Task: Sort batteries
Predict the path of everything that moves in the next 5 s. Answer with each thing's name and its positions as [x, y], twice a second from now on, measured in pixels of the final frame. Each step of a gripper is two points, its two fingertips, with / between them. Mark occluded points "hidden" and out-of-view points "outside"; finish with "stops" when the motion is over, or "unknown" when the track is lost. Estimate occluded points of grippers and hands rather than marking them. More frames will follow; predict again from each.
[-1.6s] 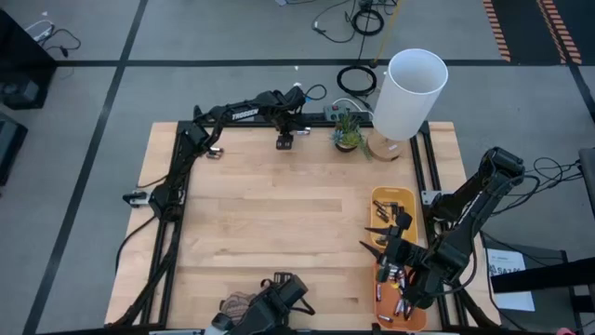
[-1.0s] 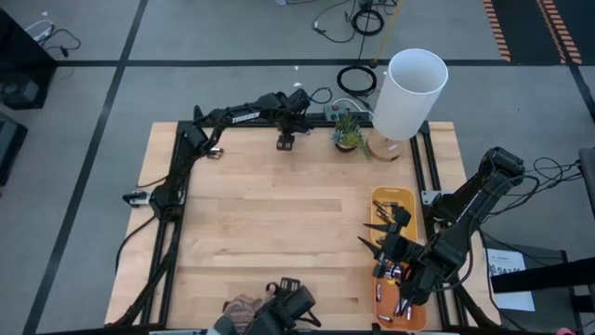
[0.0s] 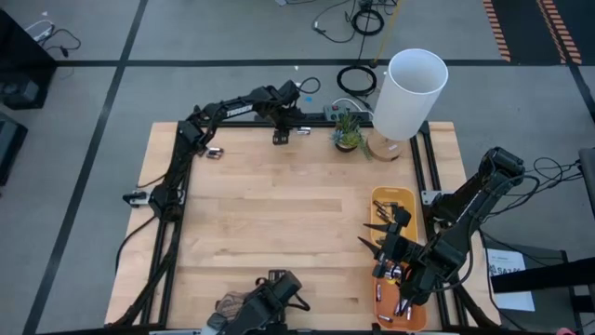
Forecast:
robot's left gripper: [286, 124]/[286, 135] [286, 131]/[285, 142] [288, 134]/[288, 144] [291, 126]/[290, 137] [287, 124]/[286, 135] [286, 127]/[286, 138] [285, 134]/[285, 144] [291, 122]/[293, 133] [278, 131]/[282, 140] [277, 137]/[281, 145] [283, 146]/[283, 148]
robot's right gripper: [358, 236]/[363, 224] [358, 236]/[364, 224] [359, 235]/[364, 224] [358, 230]/[363, 219] [358, 227]/[364, 217] [354, 224]/[361, 213] stops

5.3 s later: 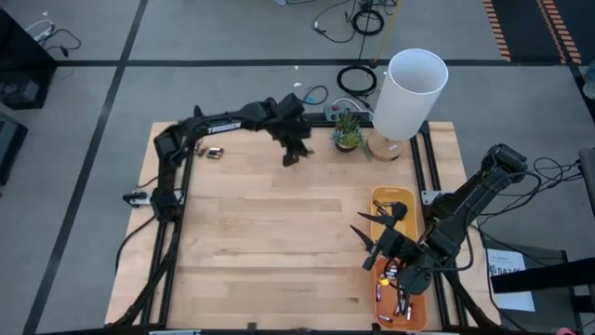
black and copper battery: [310, 152] [366, 209] [389, 218] [388, 216] [385, 217] hidden hidden hidden hidden hidden hidden
robot's left gripper: [306, 154]/[306, 156] [362, 209]/[361, 211] [387, 215]/[387, 218] [383, 215]/[382, 225] [315, 204]/[311, 214] [268, 185]/[267, 195] [220, 144]/[224, 152] stops
robot's right gripper: [351, 224]/[357, 213] [356, 227]/[362, 215] [353, 229]/[360, 217] [353, 230]/[359, 217] [355, 234]/[361, 221] [358, 230]/[363, 218] [354, 215]/[361, 205] [348, 206]/[356, 196] [344, 207]/[351, 197] stops

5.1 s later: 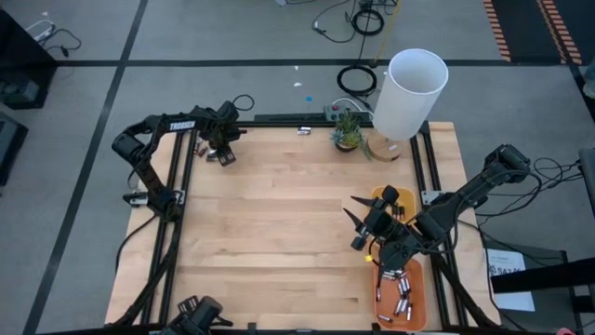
silver battery: [212, 158] hidden hidden hidden [350, 275] [373, 292] [383, 285] [383, 281] [380, 279] stops
black and copper battery: hidden [211, 171] [211, 175] hidden hidden [209, 196] [208, 202] hidden hidden hidden hidden
black and copper battery: hidden [213, 165] [212, 169] [212, 173] [212, 176] stops
robot's left gripper: [221, 148]/[224, 152] [231, 147]/[231, 150] [273, 158]/[273, 161] [319, 221]/[318, 224] [353, 275]/[352, 278] [373, 295]/[371, 298] [389, 285]/[388, 289] [383, 273]/[380, 282] [344, 252]/[340, 261] [272, 213]/[270, 222] [224, 198]/[225, 206]
robot's right gripper: [344, 207]/[351, 197] [343, 207]/[350, 197] [343, 205]/[350, 195] [343, 204]/[350, 194] [339, 209]/[346, 198] [339, 218]/[344, 207] [339, 215]/[344, 204] [337, 213]/[342, 201] [339, 206]/[345, 194] [336, 197]/[343, 186] [334, 198]/[341, 187]

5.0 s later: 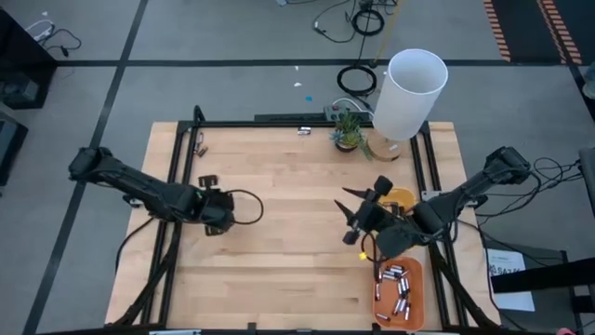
black and copper battery: hidden hidden hidden [207, 209] hidden [324, 221] [377, 230] [389, 217] hidden hidden hidden
robot's left gripper: [224, 198]/[225, 206] [215, 201]/[217, 210] [210, 200]/[213, 208] [209, 206]/[210, 209] [226, 201]/[227, 204] [325, 220]/[325, 223] [376, 234]/[376, 237] [384, 213]/[384, 216] [383, 207]/[382, 218] [374, 200]/[372, 211] [310, 192]/[309, 202]
robot's right gripper: [334, 198]/[341, 187] [331, 210]/[336, 198] [332, 212]/[337, 201] [332, 215]/[337, 203] [332, 217]/[337, 206] [345, 204]/[351, 192] [357, 199]/[366, 188] [362, 193]/[371, 183] [360, 173]/[371, 165] [355, 171]/[364, 162] [356, 177]/[366, 168]

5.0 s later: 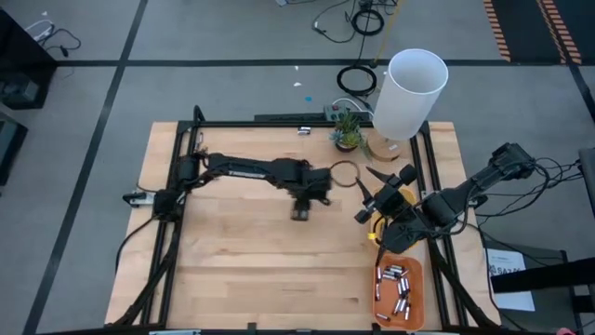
black and copper battery: hidden [212, 178] hidden hidden hidden hidden [326, 193] [366, 208] hidden hidden hidden
robot's left gripper: [310, 192]/[309, 202] [232, 169]/[232, 180] [209, 175]/[210, 185] [212, 174]/[213, 183] [212, 180]/[212, 182] [225, 172]/[225, 175] [312, 189]/[312, 192] [372, 209]/[372, 212] [390, 215]/[390, 219] [387, 207]/[386, 219] [335, 186]/[333, 198]
robot's right gripper: [356, 177]/[366, 168] [360, 189]/[368, 179] [356, 199]/[363, 189] [353, 204]/[360, 194] [352, 208]/[359, 198] [351, 208]/[358, 198] [351, 207]/[358, 197] [351, 201]/[358, 192] [351, 201]/[358, 191] [350, 204]/[357, 194] [349, 211]/[355, 201]

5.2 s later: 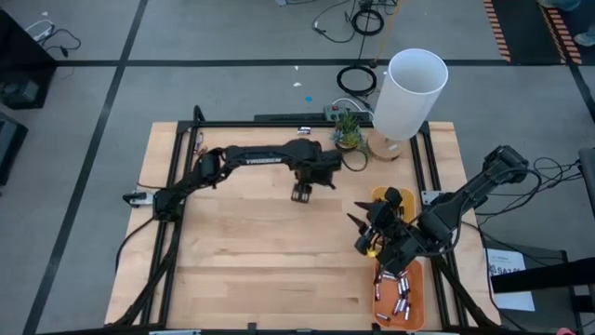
silver battery: [303, 132] hidden hidden hidden [303, 132] [303, 132] [304, 135] [306, 141] [306, 142] [303, 141] [322, 185]
robot's left gripper: [308, 175]/[305, 187] [297, 135]/[296, 146] [301, 134]/[299, 144] [303, 131]/[302, 141] [300, 130]/[300, 140] [297, 130]/[299, 136] [300, 137]/[300, 139] [299, 140]/[298, 144] [301, 139]/[301, 143] [298, 141]/[298, 143] [316, 183]/[315, 185]
robot's right gripper: [348, 214]/[354, 204] [344, 229]/[350, 219] [340, 229]/[346, 220] [334, 221]/[341, 212] [334, 218]/[340, 209] [333, 214]/[339, 205] [328, 220]/[334, 210] [328, 221]/[333, 211] [328, 221]/[333, 211] [326, 225]/[332, 215] [336, 220]/[343, 210]

